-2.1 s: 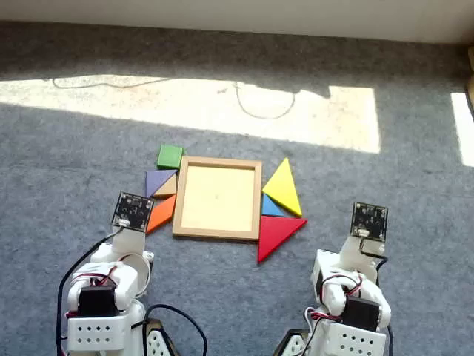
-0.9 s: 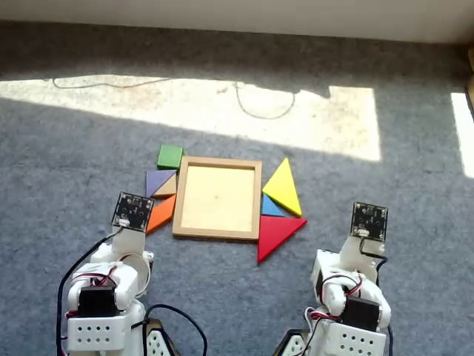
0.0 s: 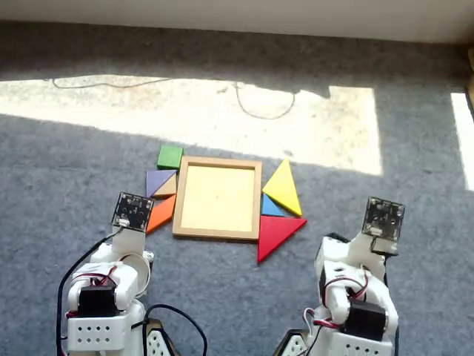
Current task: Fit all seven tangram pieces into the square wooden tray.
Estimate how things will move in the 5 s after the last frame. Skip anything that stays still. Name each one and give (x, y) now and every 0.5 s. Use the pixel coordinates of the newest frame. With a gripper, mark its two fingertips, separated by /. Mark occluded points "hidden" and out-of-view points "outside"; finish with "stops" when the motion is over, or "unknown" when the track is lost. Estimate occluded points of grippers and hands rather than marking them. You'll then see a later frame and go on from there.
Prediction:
large yellow triangle: (284, 188) (284, 188) (284, 188) (284, 188) (286, 187) (290, 185) (297, 182) hidden (241, 197) stops
small blue triangle: (270, 208) (270, 208) (270, 208) (270, 208) (277, 207) (281, 206) (280, 204) (273, 208) hidden hidden hidden
right gripper: (345, 252)/(353, 254) (331, 209)/(339, 210) (300, 202)/(318, 199) (270, 194)/(297, 188) (271, 192)/(297, 185) (275, 188)/(300, 182) (283, 185)/(307, 180) (269, 191)/(293, 186) (236, 197)/(259, 193) (226, 199)/(251, 194) (239, 201)/(267, 194)

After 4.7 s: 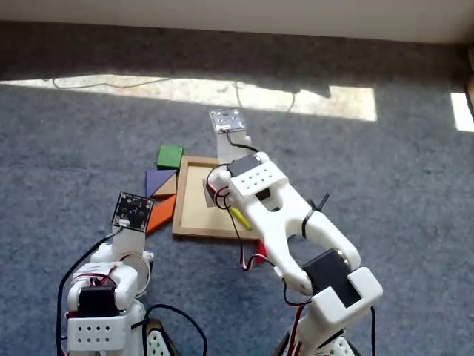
large red triangle: (276, 233) (276, 233) (278, 235) (280, 236) (296, 235) (316, 234) (314, 232) (309, 230) (308, 228) (306, 232) (304, 235)
small blue triangle: hidden hidden hidden (276, 202) (274, 206) (272, 210) (272, 211) (272, 210) (273, 205) stops
right gripper: (224, 200)/(251, 194) (249, 202)/(278, 195) (256, 220)/(283, 211) (263, 238)/(288, 227) (282, 239)/(307, 231) (303, 235)/(329, 233) (300, 229)/(326, 229) (292, 223)/(319, 225) (288, 216)/(317, 219) (290, 212)/(319, 213) (292, 210)/(321, 209)

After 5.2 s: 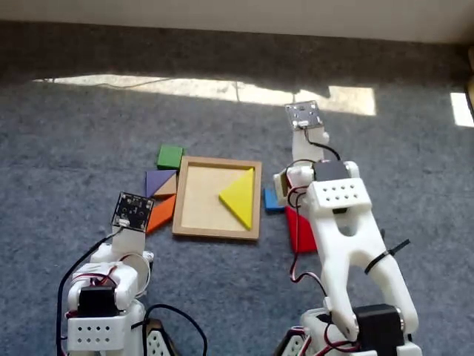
large red triangle: (304, 235) (304, 235) (305, 235) (309, 234) (312, 233) hidden hidden hidden (229, 176) hidden (218, 171)
right gripper: (293, 212)/(323, 208) (296, 234)/(321, 220) (295, 244)/(317, 225) (301, 244)/(315, 225) (303, 241)/(316, 223) (299, 238)/(313, 220) (256, 210)/(267, 189) (229, 191)/(240, 170) (224, 186)/(234, 166) (226, 186)/(236, 166) (214, 179)/(232, 165)

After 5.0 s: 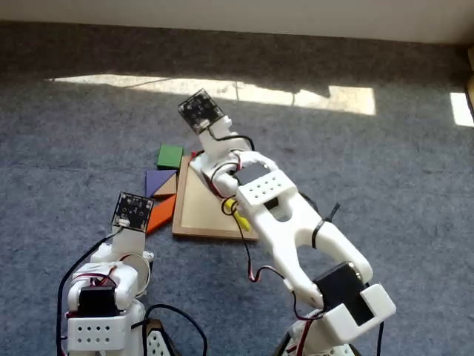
right gripper: (214, 179)/(232, 165) (213, 180)/(232, 168) (212, 188)/(234, 171) (250, 197)/(273, 182) (266, 208)/(289, 193) (263, 212)/(285, 196) (264, 209)/(282, 197) (268, 206)/(281, 197) (276, 205)/(288, 197) (265, 211)/(277, 204) (237, 216)/(249, 211)

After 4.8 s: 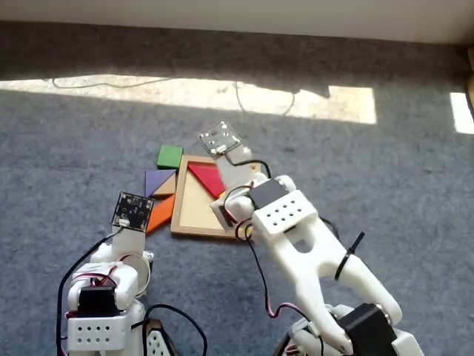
small blue triangle: hidden hidden hidden hidden (205, 213) (205, 213) hidden hidden hidden (232, 224) (233, 224)
right gripper: (241, 218)/(253, 211) (231, 214)/(244, 212) (222, 210)/(234, 213) (214, 207)/(227, 215) (206, 202)/(226, 215) (213, 205)/(238, 208) (206, 212)/(230, 212) (206, 218)/(231, 217) (221, 222)/(243, 221) (242, 226)/(263, 225) (265, 229)/(292, 231)

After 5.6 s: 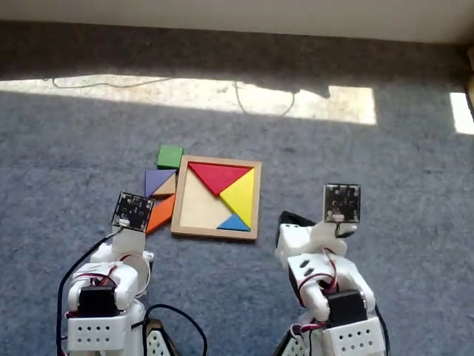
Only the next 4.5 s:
left gripper: (129, 264)/(136, 266) (129, 264)/(136, 266) (130, 264)/(137, 266) (117, 254)/(125, 256) (103, 230)/(112, 234) (106, 199)/(120, 204) (130, 168)/(151, 174) (150, 152)/(179, 157) (151, 156)/(181, 159) (150, 156)/(176, 160)
right gripper: (292, 234)/(326, 237) (305, 232)/(337, 240) (313, 230)/(345, 241) stops

